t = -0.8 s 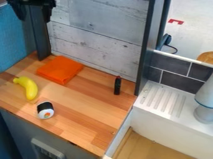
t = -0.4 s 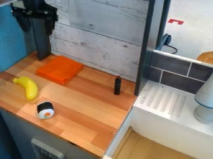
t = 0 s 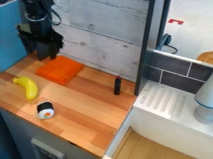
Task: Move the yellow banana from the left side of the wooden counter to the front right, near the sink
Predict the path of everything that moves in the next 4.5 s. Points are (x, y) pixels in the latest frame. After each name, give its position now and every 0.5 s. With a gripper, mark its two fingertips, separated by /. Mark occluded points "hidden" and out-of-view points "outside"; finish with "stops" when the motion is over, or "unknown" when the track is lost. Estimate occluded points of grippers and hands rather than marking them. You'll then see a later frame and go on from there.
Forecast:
yellow banana: (28, 87) (28, 87) (28, 87) (28, 87) (29, 86) (29, 78) (64, 60) (84, 86) (94, 102) (96, 116)
black robot gripper: (31, 54)/(53, 59) (27, 66)/(50, 70) (16, 77)/(38, 76) (20, 84)/(41, 83) (23, 88)/(41, 87) (24, 81)/(39, 81) (57, 60)/(74, 64) (79, 87)/(94, 92) (89, 103)/(104, 109) (92, 117)/(107, 123)

